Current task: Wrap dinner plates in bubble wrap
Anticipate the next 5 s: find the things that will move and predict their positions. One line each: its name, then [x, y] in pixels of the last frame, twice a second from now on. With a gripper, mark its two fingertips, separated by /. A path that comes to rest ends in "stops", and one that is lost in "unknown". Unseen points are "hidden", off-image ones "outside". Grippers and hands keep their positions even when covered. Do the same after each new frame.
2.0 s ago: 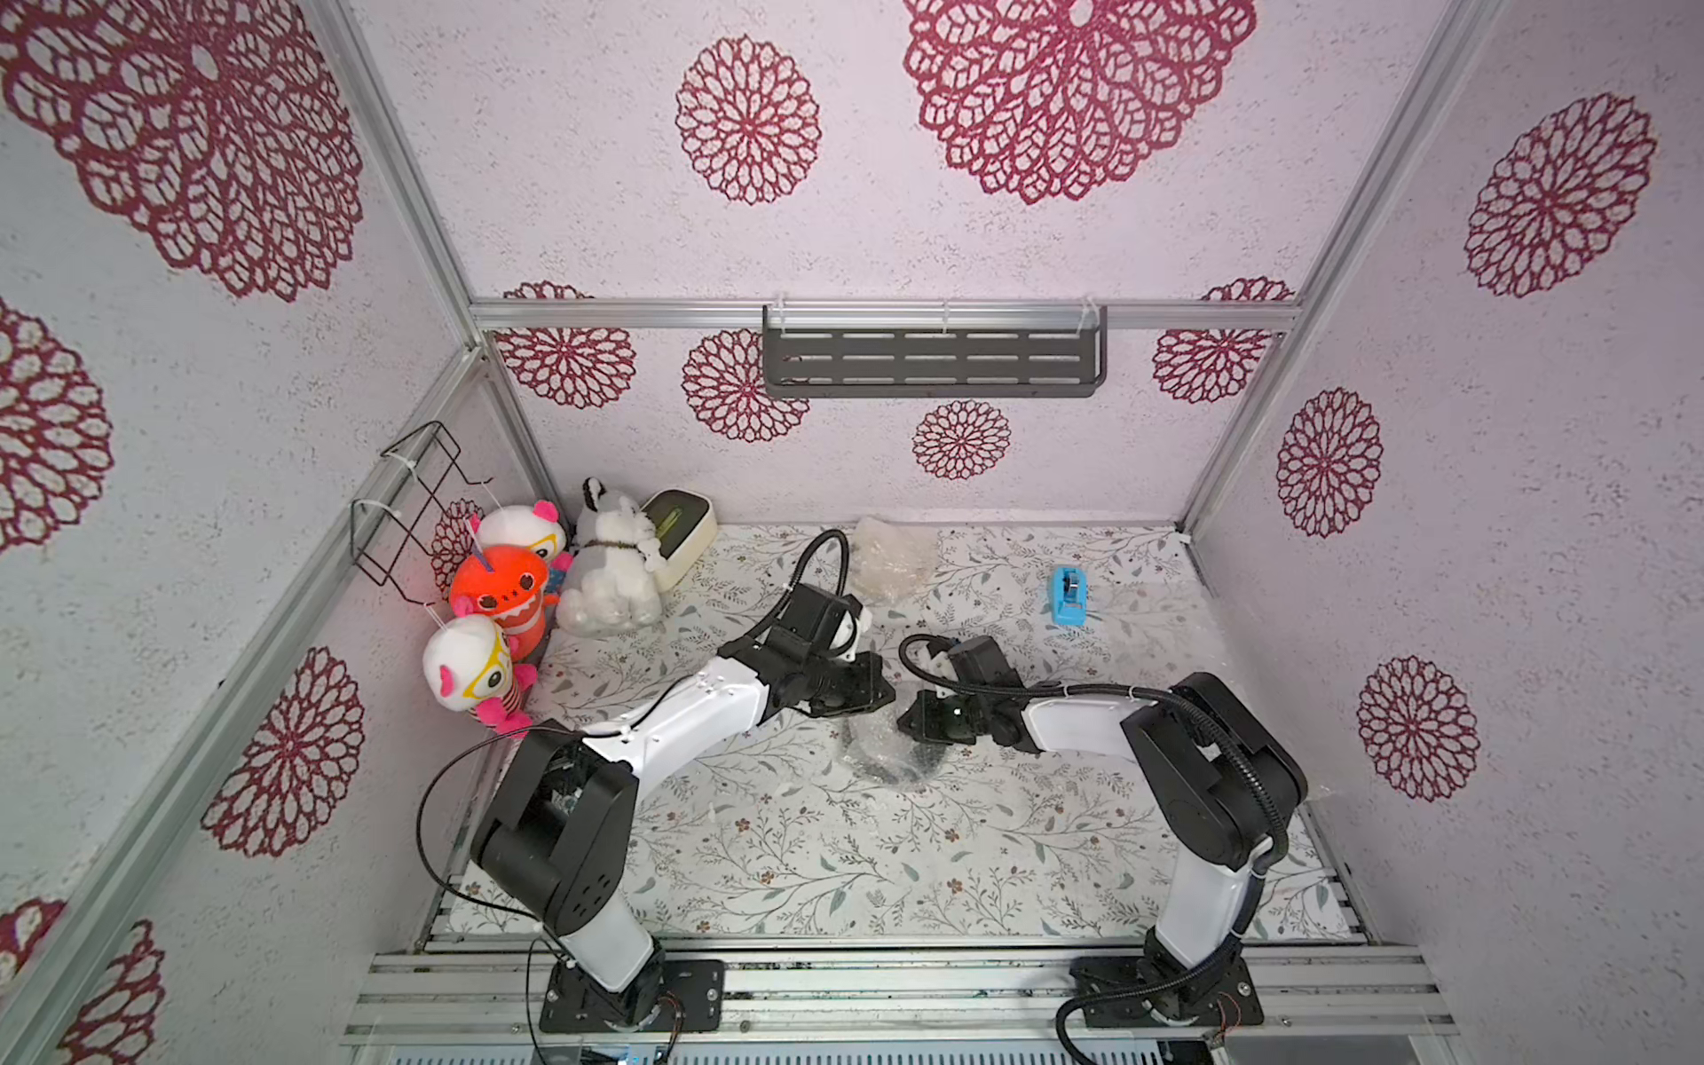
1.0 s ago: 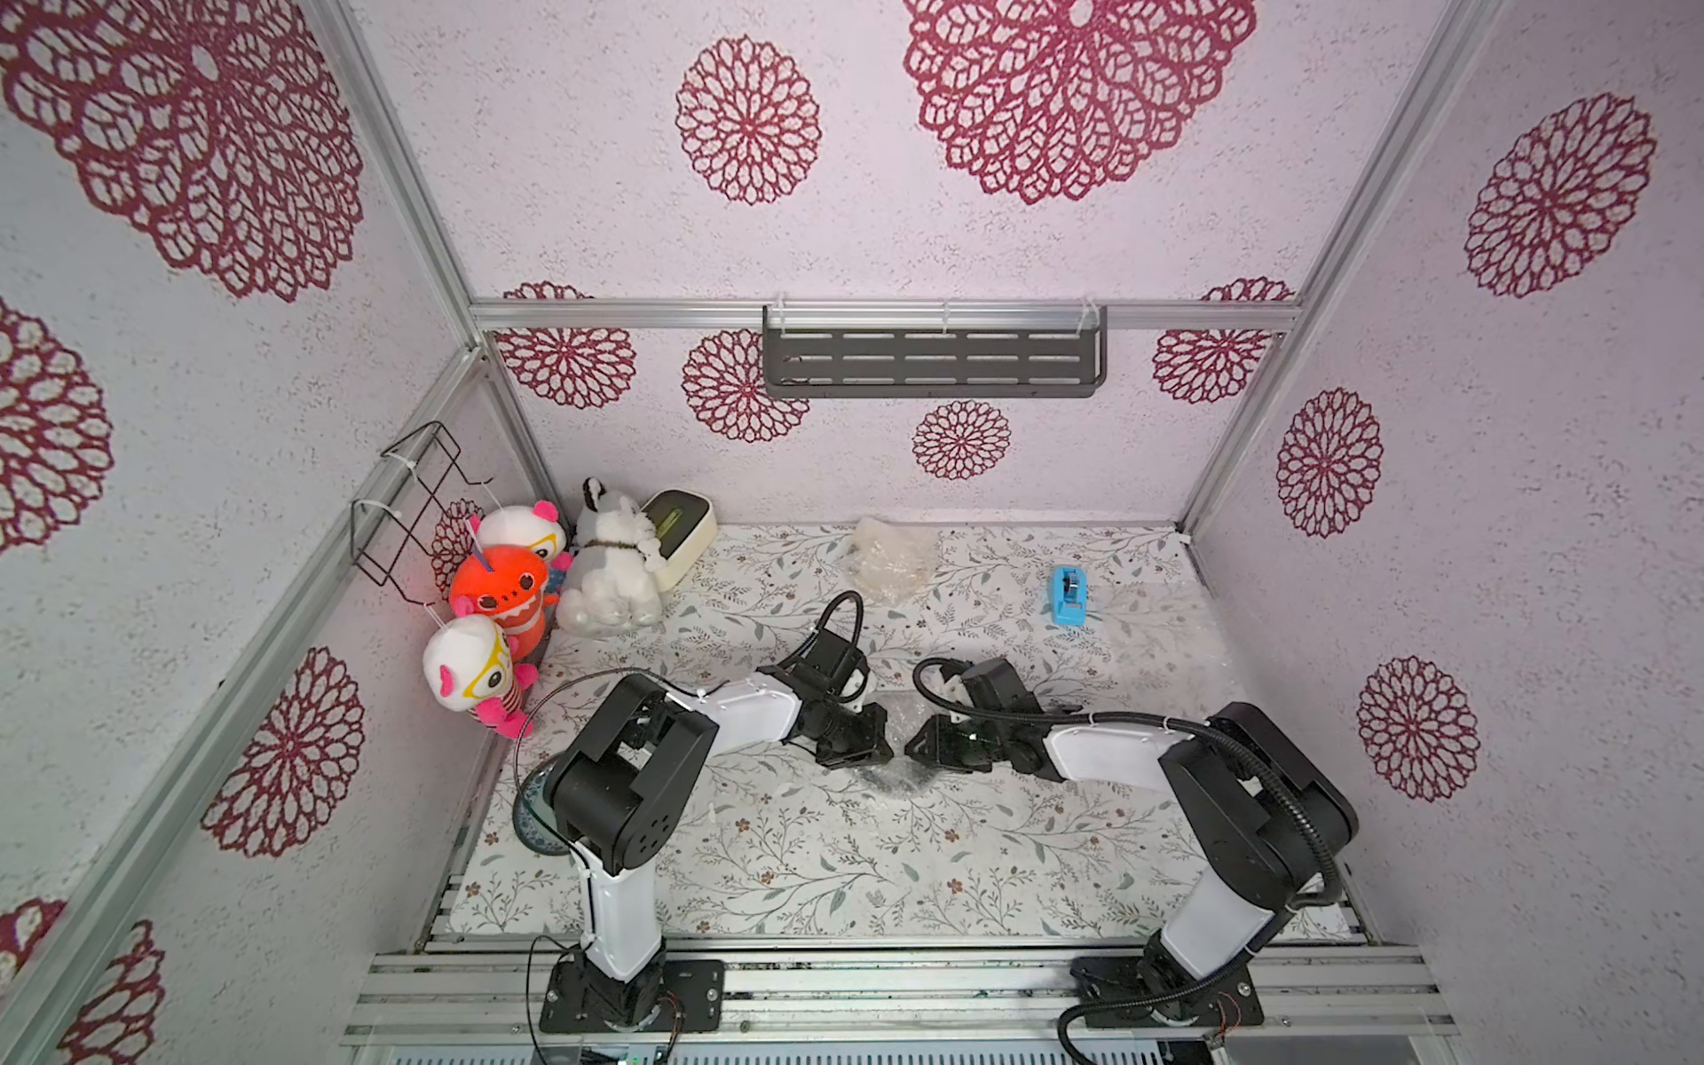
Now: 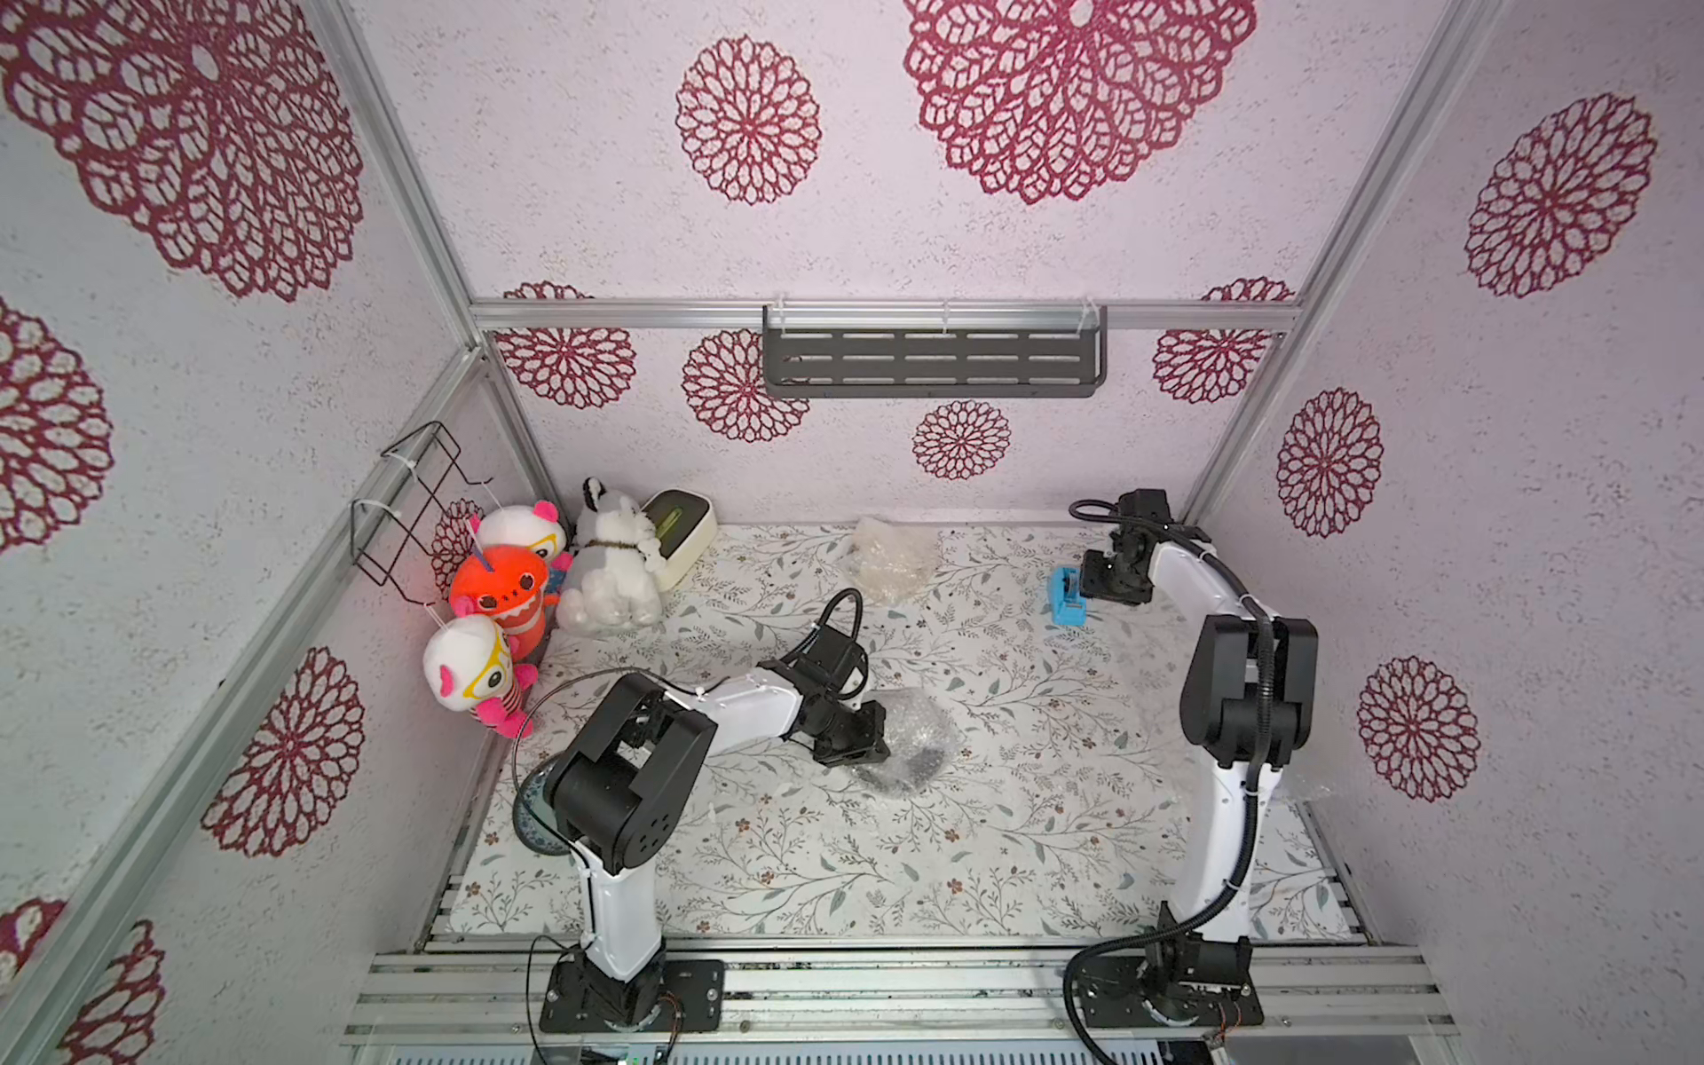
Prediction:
robot's right gripper: [1081, 585]/[1107, 590] [1071, 590]/[1087, 592] [1068, 597]/[1078, 598] [1074, 598]/[1075, 598] [1070, 595]/[1071, 596] [1066, 575]/[1067, 576] [1083, 581]/[1096, 590] [1065, 593]/[1080, 600] [1066, 594]/[1075, 597] [1073, 598]/[1074, 598] [1086, 631]/[1087, 632]

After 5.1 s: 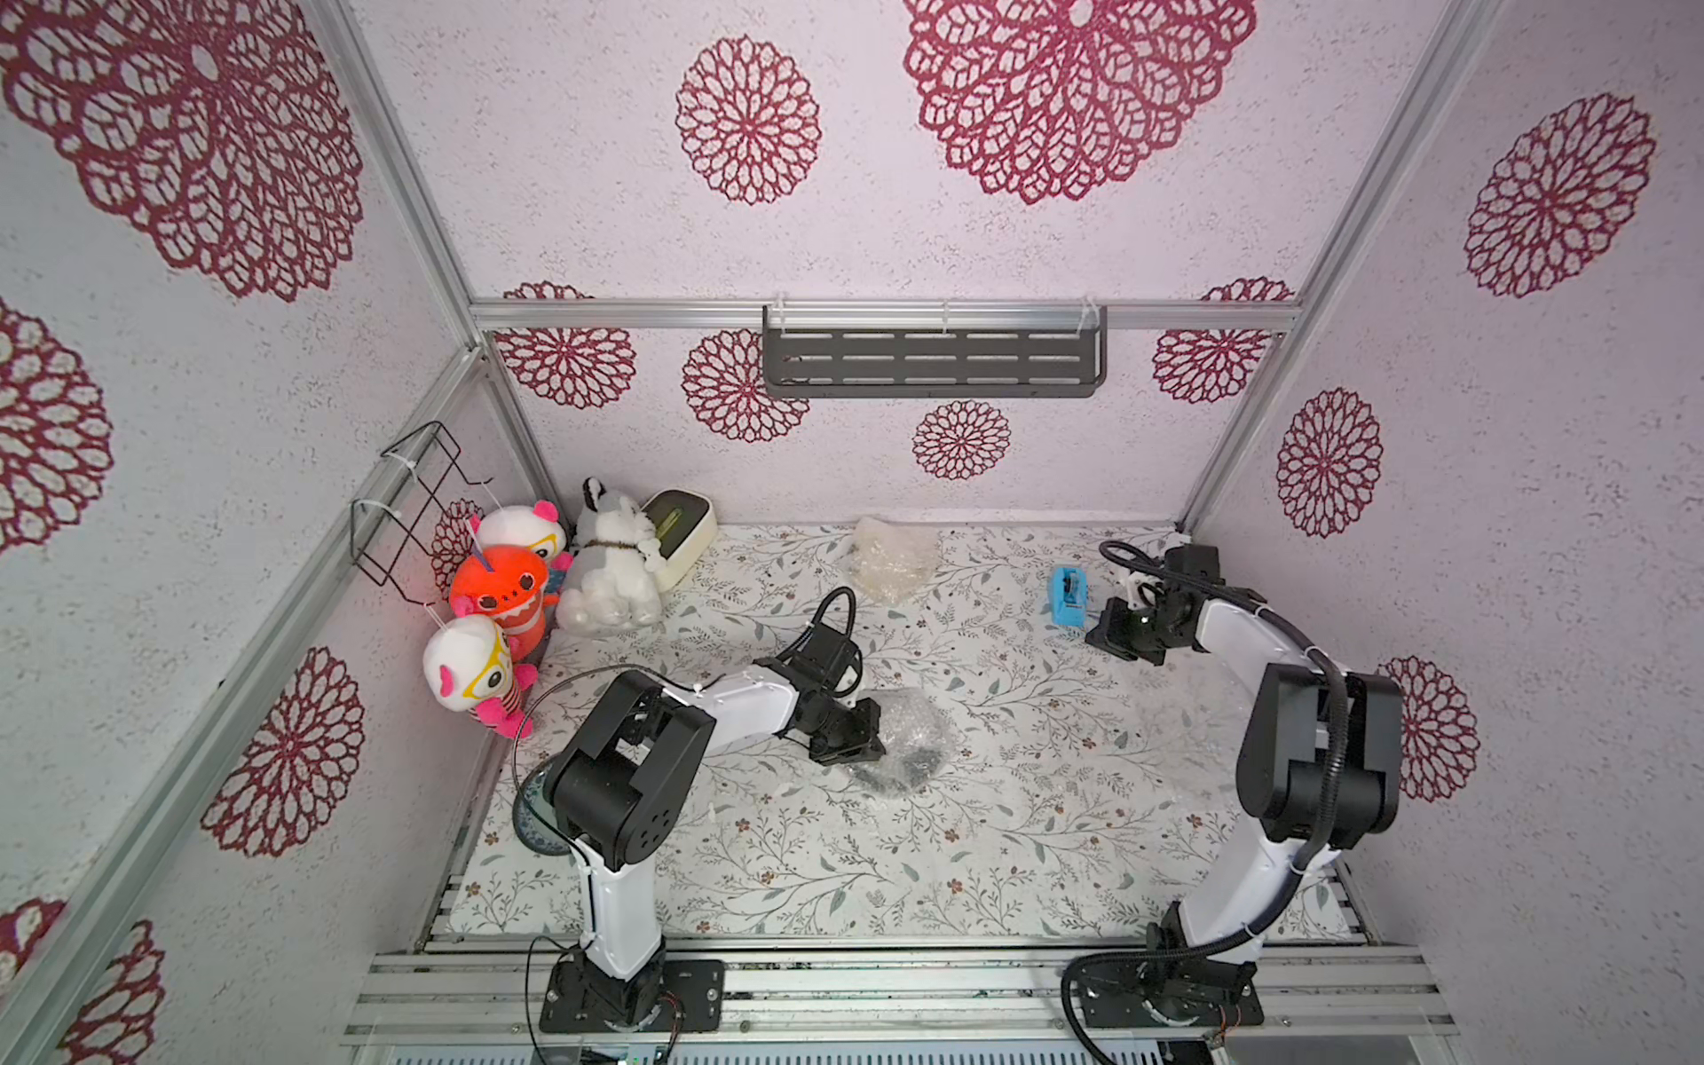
robot's right gripper: [1087, 639]/[1088, 640] [1080, 689]/[1081, 690] [1074, 713]/[1100, 728] [1075, 634]/[1099, 643] [1062, 617]/[1074, 622] [1070, 614]/[1076, 616] [1073, 616]/[1074, 617] [1079, 628]/[1079, 629] [1061, 642]/[1063, 642] [996, 732]/[997, 731] [921, 732]/[922, 731]

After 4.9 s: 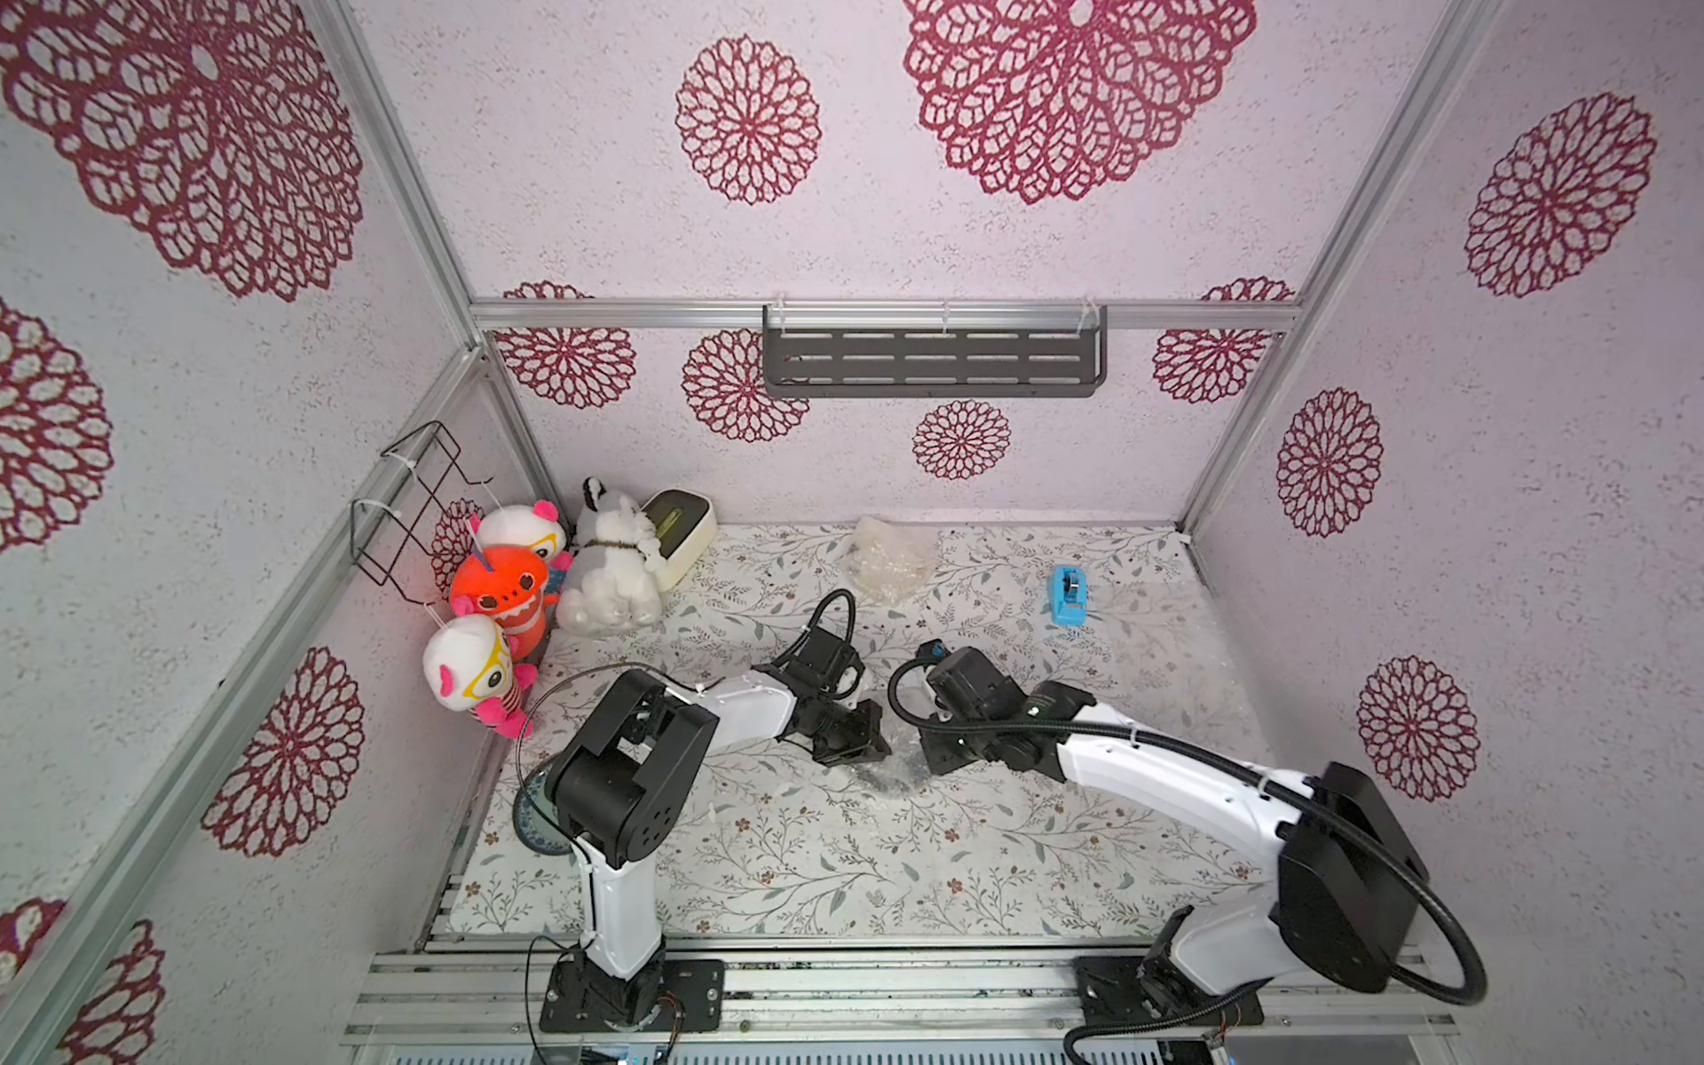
robot's right gripper: [932, 737]/[933, 736] [907, 719]/[908, 718] [906, 726]/[911, 725] [883, 726]/[906, 720] [879, 727]/[910, 719] [877, 728]/[905, 721] [883, 731]/[918, 724] [888, 737]/[926, 722] [899, 728]/[925, 712] [918, 751]/[920, 751] [935, 772]/[936, 772]

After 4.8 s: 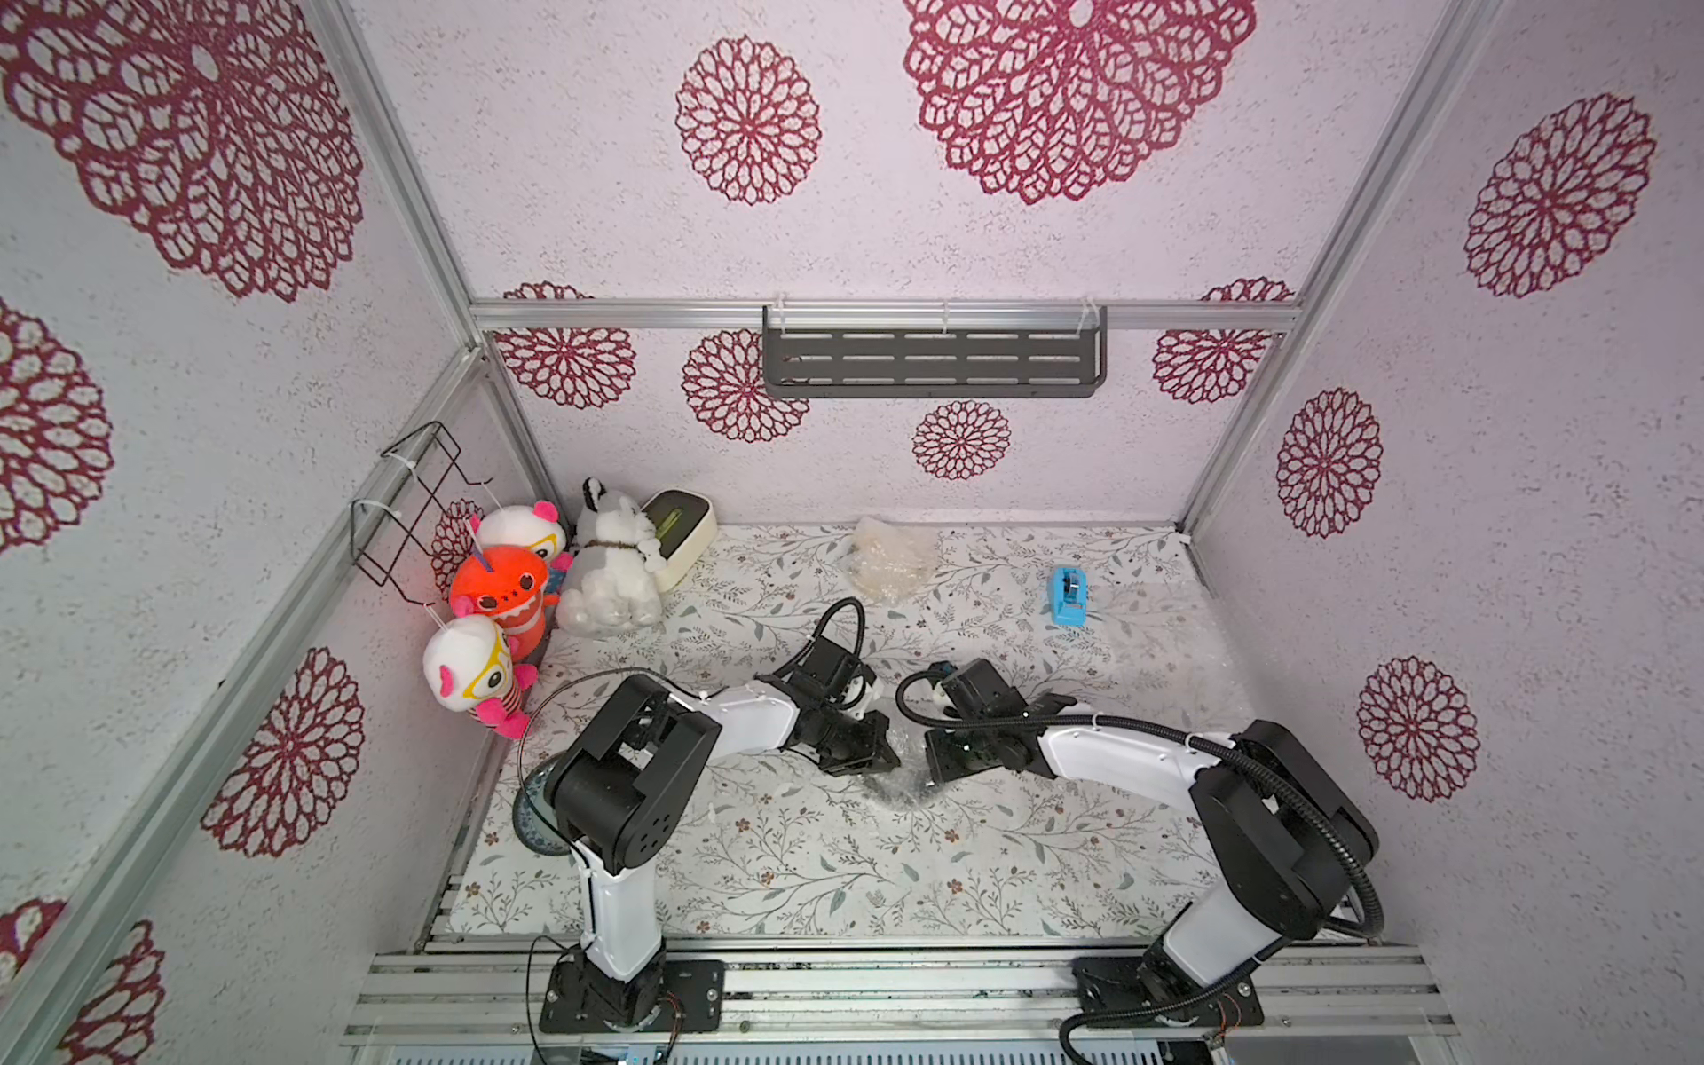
robot's right gripper: [930, 760]/[931, 760] [938, 772]/[957, 768] [928, 808]/[945, 796] [935, 809]/[936, 808] [930, 838]/[931, 837] [917, 834]/[944, 821] [938, 854]/[950, 850] [947, 805]/[948, 804] [931, 791]/[932, 791] [931, 808]/[933, 808] [962, 804]/[963, 804]

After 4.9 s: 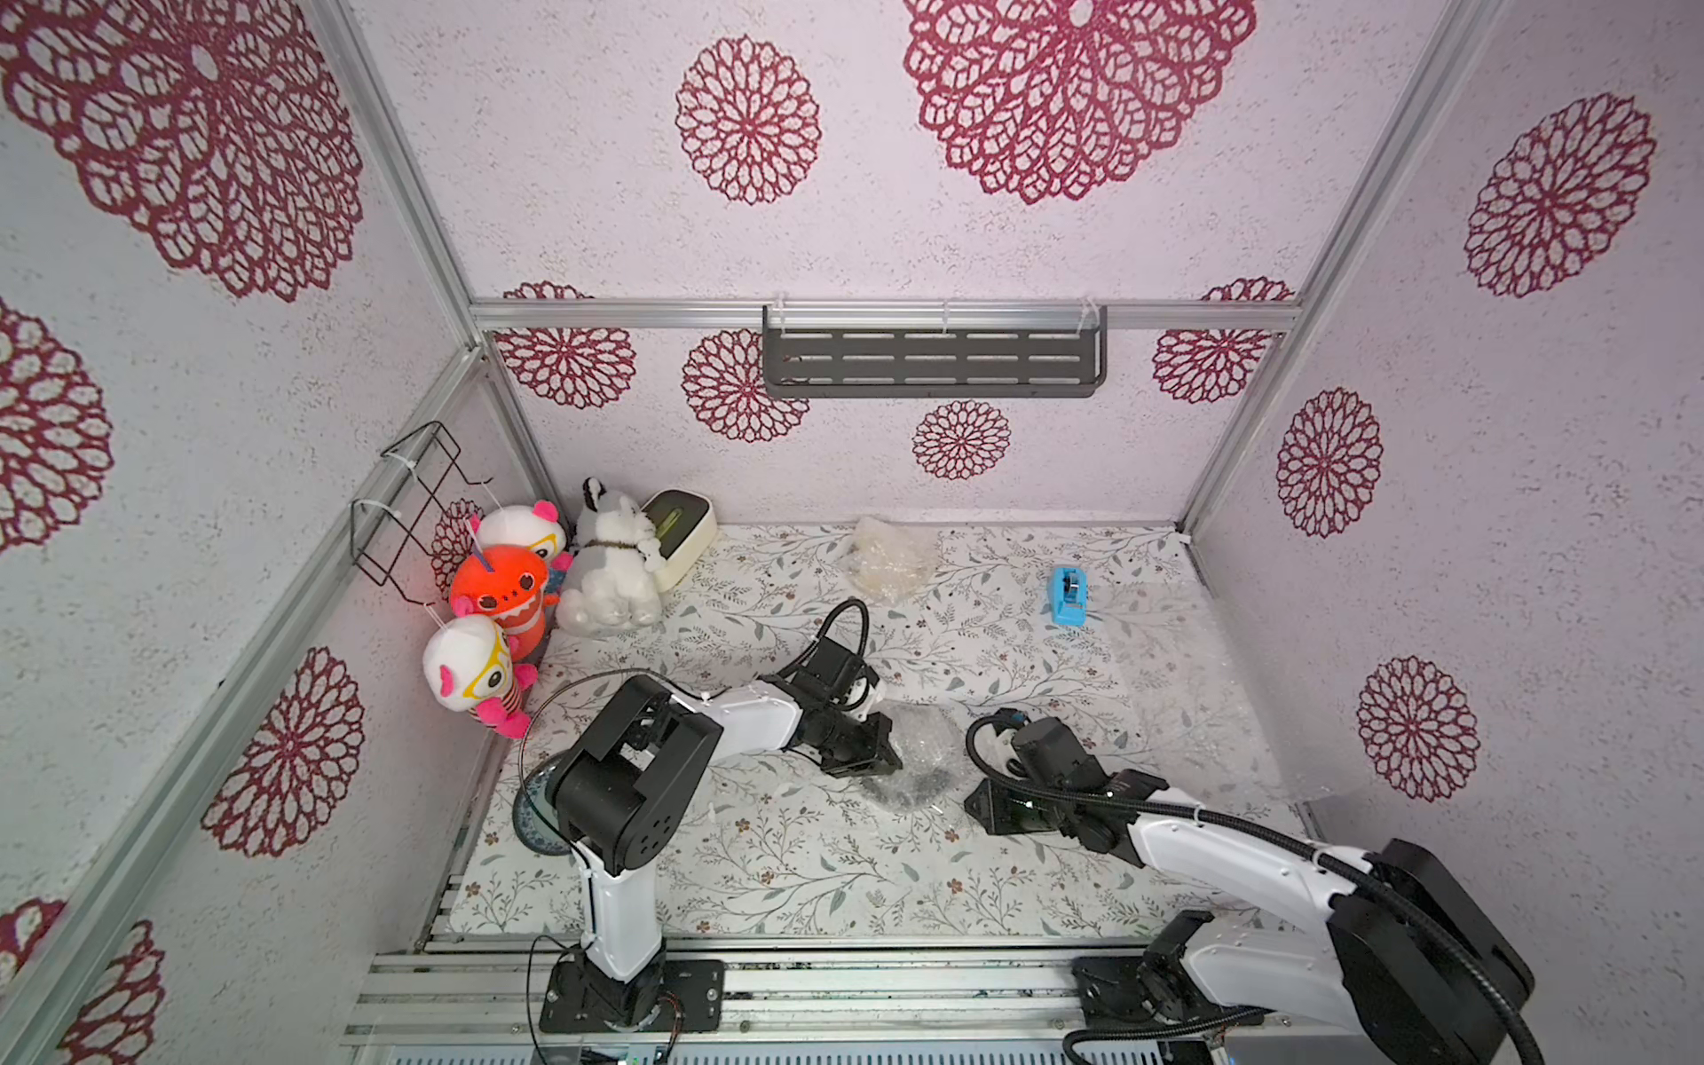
plate bundled in bubble wrap: [916, 751] [916, 751] [916, 751] [910, 747] [905, 744] [904, 735] [905, 722] [836, 599] [792, 560] [777, 584] [783, 580]
robot's left gripper: [901, 771]/[901, 770] [901, 771]/[901, 770] [901, 769]/[902, 769] [905, 769]/[906, 769] [907, 771]/[907, 770] [910, 767]/[911, 767] [914, 738]/[915, 738] [704, 646]/[736, 627] [639, 679]/[695, 641] [647, 687]/[701, 649] [638, 700]/[688, 657]
robot's right gripper: [966, 807]/[977, 806] [937, 807]/[938, 807] [930, 795]/[931, 795] [932, 762]/[952, 772] [912, 766]/[934, 788] [916, 754]/[924, 766] [923, 748]/[925, 750] [871, 619]/[873, 621] [818, 579]/[820, 581] [844, 591]/[890, 614] [1187, 709]/[1245, 755]

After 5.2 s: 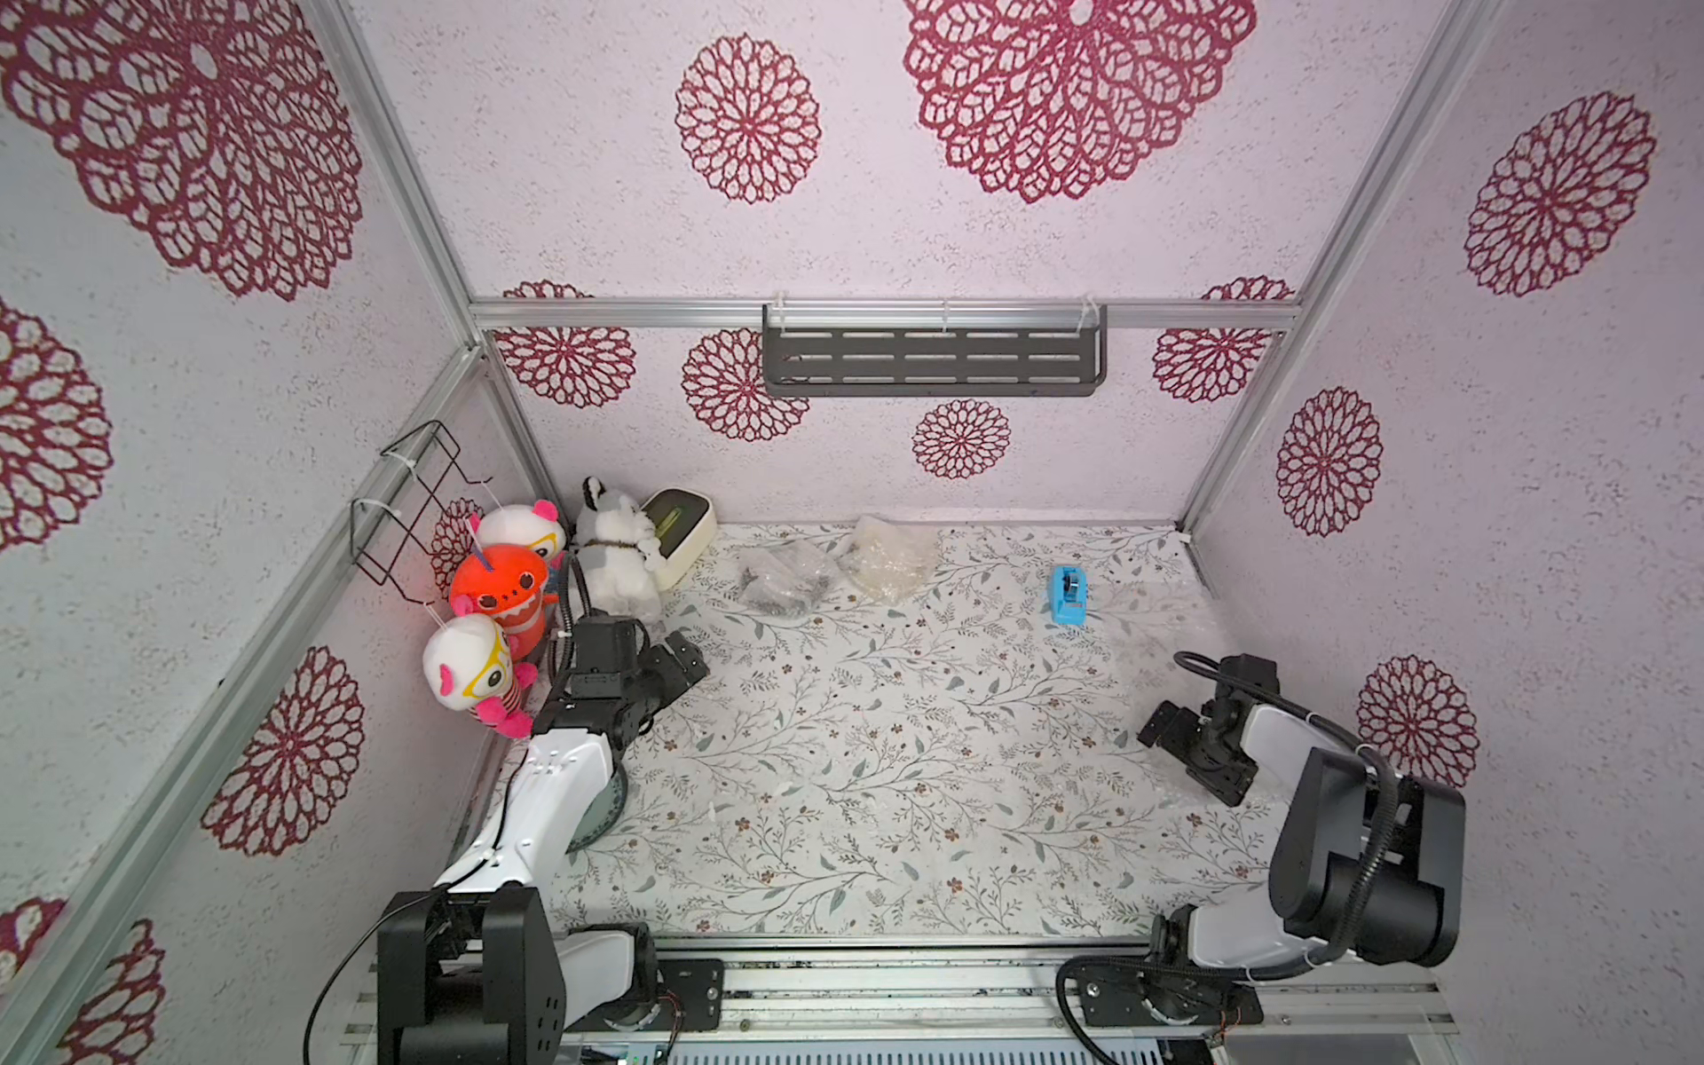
clear bubble wrap sheet: [1233, 724] [1161, 745] [1161, 745] [1033, 708] [924, 706] stops
green patterned plate: [570, 801] [570, 801] [570, 801] [570, 801] [570, 801] [570, 801] [588, 757] [649, 730] [775, 671] [903, 664] [905, 681]
robot's left gripper: [652, 693]/[701, 652] [746, 681]/[800, 654] [770, 704]/[829, 683] [617, 747]/[674, 702] [564, 781]/[615, 722] [513, 883]/[531, 806] [569, 819]/[572, 805] [632, 766]/[633, 764] [752, 677]/[753, 676] [865, 668]/[867, 667] [856, 695]/[878, 688]
robot's right gripper: [1144, 742]/[1202, 784] [897, 683]/[947, 713] [1073, 740]/[1134, 776] [892, 712]/[943, 743] [866, 652]/[921, 674] [955, 680]/[1015, 698] [1015, 648]/[1076, 672] [1034, 691]/[1091, 719] [1008, 711]/[1061, 736] [1076, 682]/[1141, 710] [1052, 682]/[1113, 705]

